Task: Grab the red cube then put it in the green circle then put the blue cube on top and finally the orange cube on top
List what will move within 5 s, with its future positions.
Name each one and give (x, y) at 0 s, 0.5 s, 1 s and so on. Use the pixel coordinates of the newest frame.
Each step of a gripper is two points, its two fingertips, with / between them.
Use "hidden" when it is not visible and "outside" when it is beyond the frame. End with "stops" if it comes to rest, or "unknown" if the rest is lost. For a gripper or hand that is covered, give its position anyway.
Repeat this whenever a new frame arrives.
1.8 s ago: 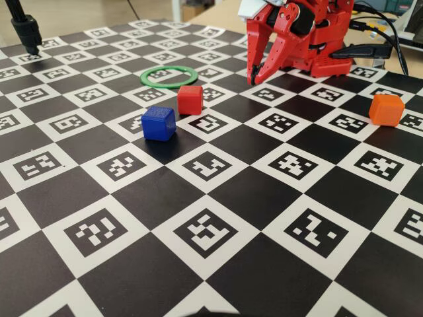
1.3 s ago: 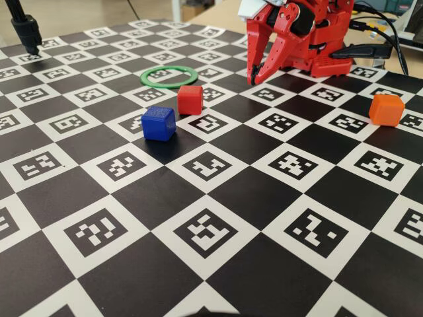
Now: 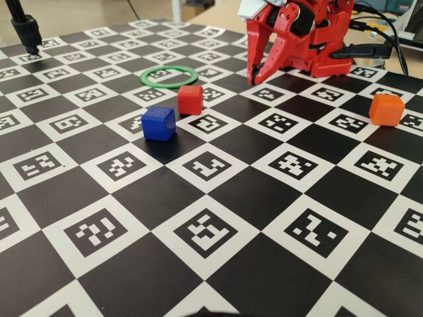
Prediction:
red robot gripper: (256, 84)/(251, 84) (256, 84)/(251, 84) (256, 84)/(251, 84) (256, 84)/(251, 84) (258, 84)/(252, 85) (262, 85)/(256, 86) (272, 42)/(267, 42) outside outside (178, 24)/(206, 22) (169, 42)/(211, 39)

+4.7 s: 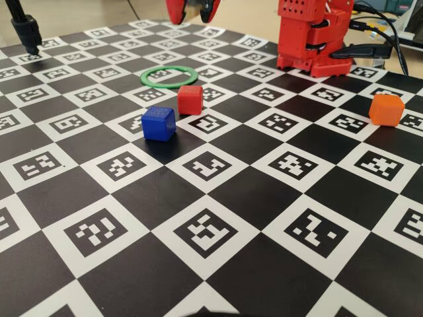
red robot gripper: (178, 24)/(206, 22) (164, 55)/(213, 50) (169, 89)/(215, 80) (165, 108)/(212, 96) (166, 111)/(213, 100) (162, 113)/(210, 103) (158, 112)/(209, 104) (153, 110)/(208, 105) (147, 107)/(207, 107) (146, 105)/(210, 109) (149, 104)/(214, 111)

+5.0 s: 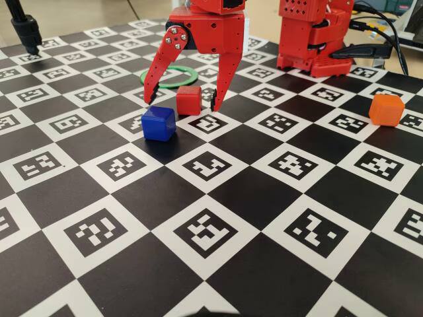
red cube: (188, 101) (188, 101) (188, 101) (188, 101) (189, 101) (189, 83) (188, 53) (186, 24) hidden hidden (185, 9)
red robot gripper: (149, 104)/(214, 111) (152, 106)/(211, 111) (155, 107)/(208, 112) (156, 108)/(206, 112) (169, 110)/(205, 111) (174, 94)/(204, 92) (172, 66)/(203, 62) (170, 38)/(201, 32) outside outside (172, 20)/(194, 13)

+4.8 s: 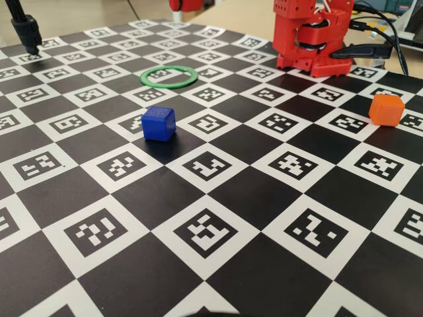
red cube: (190, 1) (179, 20) (170, 40) (172, 54) (168, 58) (168, 61) (170, 63) (170, 63) (176, 68) stops
red robot gripper: (176, 11)/(198, 5) (166, 32)/(188, 25) (158, 52)/(180, 45) (160, 66)/(181, 59) (157, 69)/(178, 63) (157, 72)/(178, 65) (159, 75)/(180, 67) (159, 75)/(180, 67) (167, 80)/(187, 72) (168, 81)/(188, 73) (164, 81)/(185, 73)

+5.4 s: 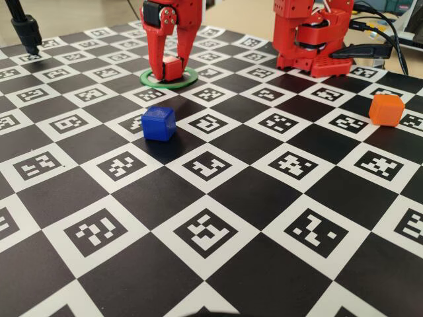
red robot gripper: (159, 80)/(181, 73) (156, 80)/(178, 72) (145, 81)/(178, 71) (142, 79)/(180, 71) (127, 41)/(171, 39) (137, 18)/(183, 18) outside (121, 12)/(185, 17) (97, 39)/(172, 45) (95, 71)/(170, 72) (108, 112)/(176, 103)

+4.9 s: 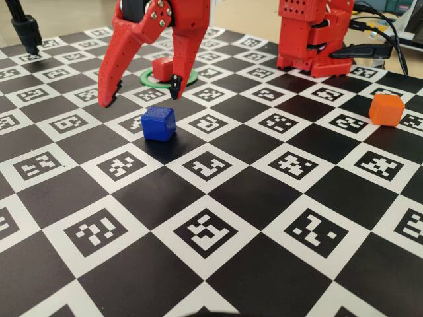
blue cube: (159, 124) (159, 124) (159, 124) (159, 124) (159, 124) (159, 124) (159, 124) (160, 122) (167, 115) (178, 78) (189, 5)
red robot gripper: (106, 107)/(175, 100) (115, 130)/(180, 118) (116, 137)/(181, 123) (121, 139)/(181, 123) (122, 143)/(175, 124) (128, 147)/(172, 125) (131, 148)/(169, 125) (140, 145)/(167, 125) (158, 135)/(172, 120) (168, 96)/(183, 83) (176, 20)/(195, 10)

